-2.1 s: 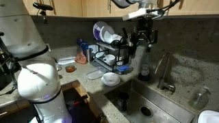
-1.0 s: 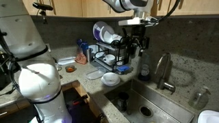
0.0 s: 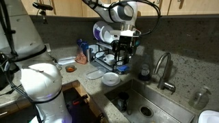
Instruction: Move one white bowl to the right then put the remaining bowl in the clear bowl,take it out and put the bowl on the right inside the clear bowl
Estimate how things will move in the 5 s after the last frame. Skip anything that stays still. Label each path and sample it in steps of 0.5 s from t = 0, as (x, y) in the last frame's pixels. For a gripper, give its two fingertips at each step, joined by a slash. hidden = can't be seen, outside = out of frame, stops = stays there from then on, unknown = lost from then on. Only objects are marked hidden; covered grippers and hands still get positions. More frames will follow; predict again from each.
gripper: (128, 61)/(116, 59) (127, 62)/(115, 59) (120, 66)/(110, 63) (113, 71)/(102, 68) (110, 72)/(100, 69) (111, 72)/(100, 71) (109, 70)/(99, 71) (109, 72)/(101, 74) (109, 75)/(102, 77) (109, 77)/(101, 78) (109, 77)/(101, 78)

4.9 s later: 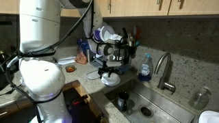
small white bowl: (111, 78) (111, 78) (111, 78) (113, 78) (112, 77) (108, 75) (104, 73) (100, 70) (96, 68) (92, 66) (88, 64)
gripper: (109, 77)/(101, 78) (108, 78)/(101, 79) (108, 79)/(104, 80) (109, 79)/(107, 79) (108, 75)/(108, 75) (104, 70)/(103, 71) (102, 69)/(101, 69) (97, 67)/(96, 67) (92, 63)/(91, 64) (88, 61)/(88, 61) (84, 62)/(83, 62)

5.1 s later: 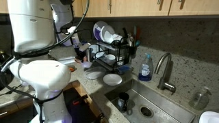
gripper: (83, 62)/(83, 62) (82, 63)/(82, 63) (82, 64)/(81, 64) (83, 64)/(83, 64) (84, 64)/(84, 64) (84, 65)/(84, 65) (84, 65)/(84, 65) (85, 66)/(85, 66) (86, 67)/(86, 67) (86, 68)/(86, 69) (85, 68)/(85, 73)

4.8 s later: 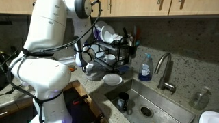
gripper: (85, 68)/(85, 72) (84, 66)/(84, 72) (82, 63)/(82, 69) (81, 66)/(78, 72) (80, 68)/(74, 74) (80, 69)/(74, 74) (82, 66)/(74, 70) (88, 59)/(80, 63) (96, 60)/(87, 63) (101, 64)/(92, 67) (103, 69)/(94, 73)

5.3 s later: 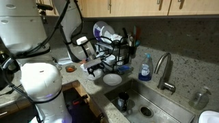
wide shallow white bowl: (112, 80) (112, 80) (112, 80) (112, 80) (112, 78) (109, 77) (108, 74) (105, 69) (99, 65) (96, 65) (93, 66)
gripper: (103, 72)/(95, 76) (106, 74)/(97, 78) (108, 78)/(100, 81) (107, 81)/(104, 83) (106, 81)/(105, 81) (103, 80)/(102, 80) (102, 77)/(101, 77) (100, 73)/(99, 73) (94, 69)/(93, 70) (89, 69)/(88, 69) (87, 70)/(86, 70)

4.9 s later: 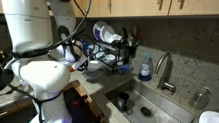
wide shallow white bowl: (93, 66) (93, 67) (94, 68) (96, 70) (97, 70) (97, 71) (97, 71) (97, 71) (98, 70) (97, 69) (97, 67)
gripper: (87, 69)/(87, 70) (87, 71)/(87, 71) (89, 72)/(88, 72) (91, 73)/(90, 74) (92, 73)/(91, 74) (93, 73)/(92, 74) (96, 72)/(92, 76) (95, 72)/(91, 76) (93, 73)/(92, 74) (92, 72)/(92, 72) (93, 69)/(92, 70)

